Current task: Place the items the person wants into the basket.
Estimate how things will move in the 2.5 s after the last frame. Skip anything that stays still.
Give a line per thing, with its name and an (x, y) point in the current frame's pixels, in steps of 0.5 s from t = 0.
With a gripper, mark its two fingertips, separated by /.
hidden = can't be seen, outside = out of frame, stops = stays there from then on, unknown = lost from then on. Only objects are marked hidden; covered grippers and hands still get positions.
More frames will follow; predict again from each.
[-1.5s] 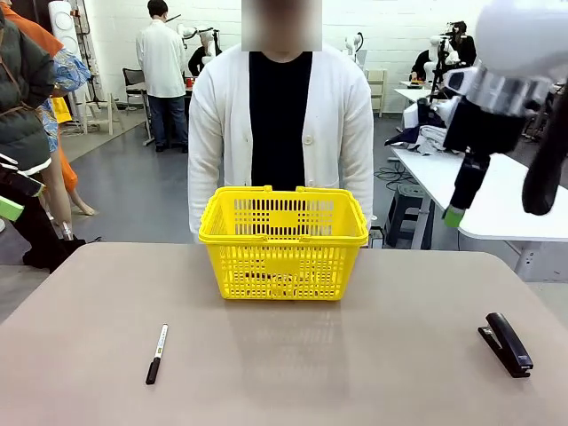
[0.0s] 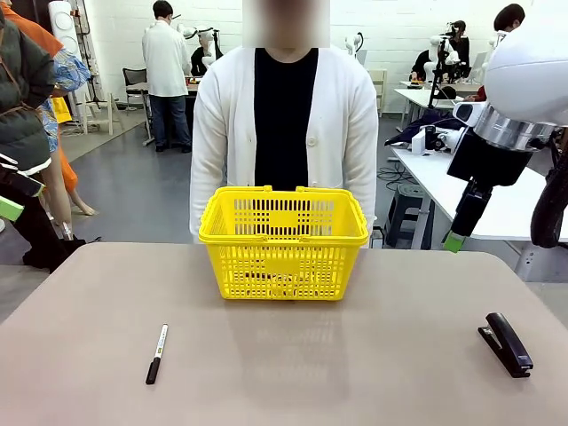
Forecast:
robot's right gripper: (460, 227)/(449, 249) (461, 227)/(451, 249) (551, 221)/(563, 252) outside outside outside

